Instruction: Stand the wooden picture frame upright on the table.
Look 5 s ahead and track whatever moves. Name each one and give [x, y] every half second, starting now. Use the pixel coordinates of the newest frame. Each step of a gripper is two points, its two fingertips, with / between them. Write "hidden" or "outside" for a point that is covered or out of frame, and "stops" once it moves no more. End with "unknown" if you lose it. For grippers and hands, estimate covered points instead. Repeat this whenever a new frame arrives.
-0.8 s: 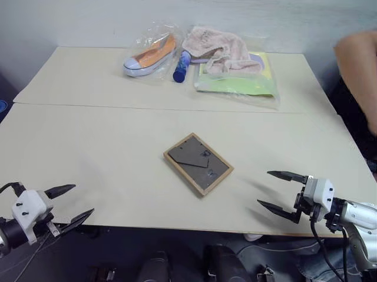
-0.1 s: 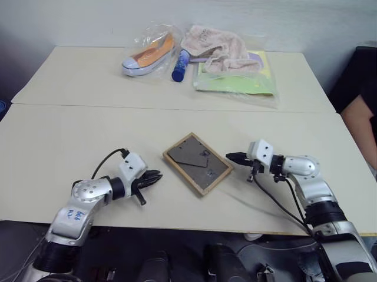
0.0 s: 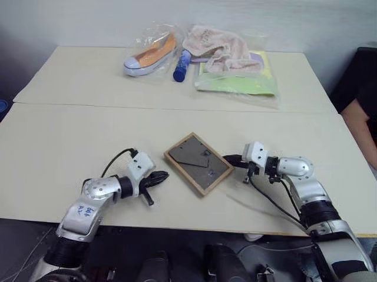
wooden picture frame: [199, 164] [194, 168] [196, 169] [196, 169] [195, 167] [195, 163] [199, 161] [199, 160] [199, 160] [195, 161] [190, 164]
left gripper: [167, 173]/[169, 175] [165, 166]/[167, 169] [169, 173]/[171, 174] [179, 180]/[182, 177] [185, 180]/[188, 177] [183, 183]/[186, 180] [184, 184]/[187, 181] [184, 183]/[187, 180] [184, 181]/[187, 178] [180, 179]/[183, 176] [173, 177]/[176, 174]
right gripper: [223, 156]/[223, 158] [217, 172]/[217, 174] [219, 179]/[219, 181] [219, 182]/[219, 183] [217, 180]/[217, 182] [216, 155]/[211, 173] [198, 150]/[193, 176] [207, 142]/[200, 167] [210, 151]/[204, 182] [209, 152]/[205, 180] [206, 147]/[204, 168]

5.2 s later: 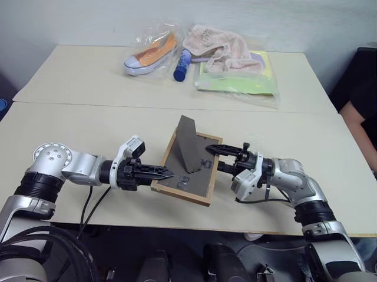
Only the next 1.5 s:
wooden picture frame: [188, 166] [190, 159] [221, 118] [216, 133]
left gripper: [171, 177]/[174, 175] [151, 160]/[154, 152] [134, 142]/[147, 163] [137, 145]/[148, 167]
right gripper: [205, 147]/[204, 162] [209, 146]/[207, 157] [221, 139]/[216, 145] [216, 152]/[211, 157]

